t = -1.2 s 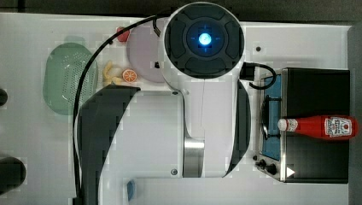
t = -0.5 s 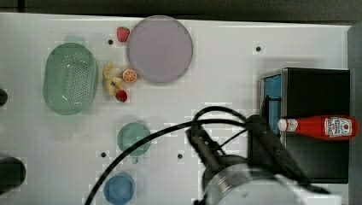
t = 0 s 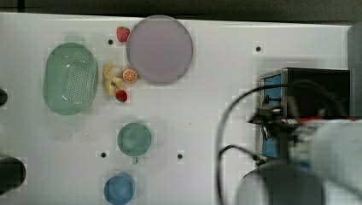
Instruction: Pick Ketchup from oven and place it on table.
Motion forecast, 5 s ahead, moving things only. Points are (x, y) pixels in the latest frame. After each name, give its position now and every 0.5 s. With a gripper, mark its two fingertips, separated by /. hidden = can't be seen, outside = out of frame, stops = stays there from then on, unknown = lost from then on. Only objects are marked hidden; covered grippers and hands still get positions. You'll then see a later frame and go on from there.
red ketchup bottle: (321, 127) (321, 127) (321, 127) (321, 127) (322, 122) (330, 119) (293, 105) (249, 88) (219, 77) hidden hidden
gripper: (277, 160)/(263, 121) (321, 155)/(317, 120) (331, 151)/(331, 121) (329, 140)/(333, 111) (319, 139)/(322, 112) (323, 133)/(324, 113) (337, 124)/(335, 98) (288, 95)/(275, 65) (195, 90)/(175, 69) (179, 119)/(166, 104) (189, 129)/(179, 115)

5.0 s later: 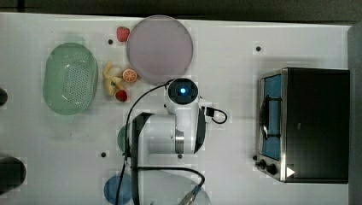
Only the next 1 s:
gripper: (188, 129)/(178, 115) (192, 132)/(180, 114) (197, 114)/(181, 91)

